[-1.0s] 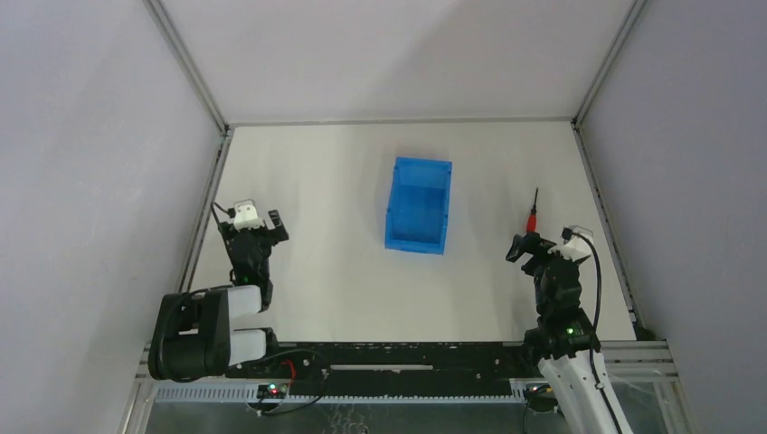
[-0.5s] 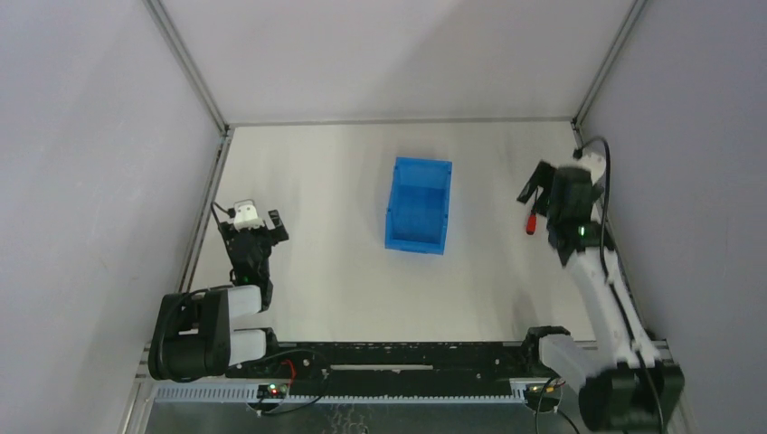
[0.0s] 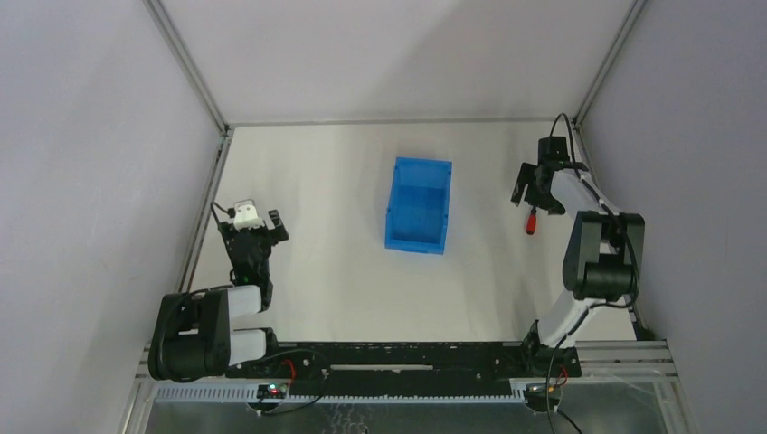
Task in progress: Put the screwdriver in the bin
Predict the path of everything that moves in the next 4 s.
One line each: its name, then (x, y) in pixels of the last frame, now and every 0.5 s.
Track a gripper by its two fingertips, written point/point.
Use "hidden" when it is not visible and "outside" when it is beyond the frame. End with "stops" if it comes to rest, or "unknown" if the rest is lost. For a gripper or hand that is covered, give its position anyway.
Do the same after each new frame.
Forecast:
red-handled screwdriver: (532, 213) (527, 209) (542, 186) (486, 162) (430, 183) (417, 207) (414, 216) stops
right gripper: (514, 203)/(556, 213) (522, 211)/(532, 215) (535, 191)/(545, 195) (481, 173)/(491, 174) (427, 192)/(438, 191) (412, 212)/(425, 210) (405, 202)/(439, 200) (437, 171)/(482, 174) (509, 166)/(555, 173)

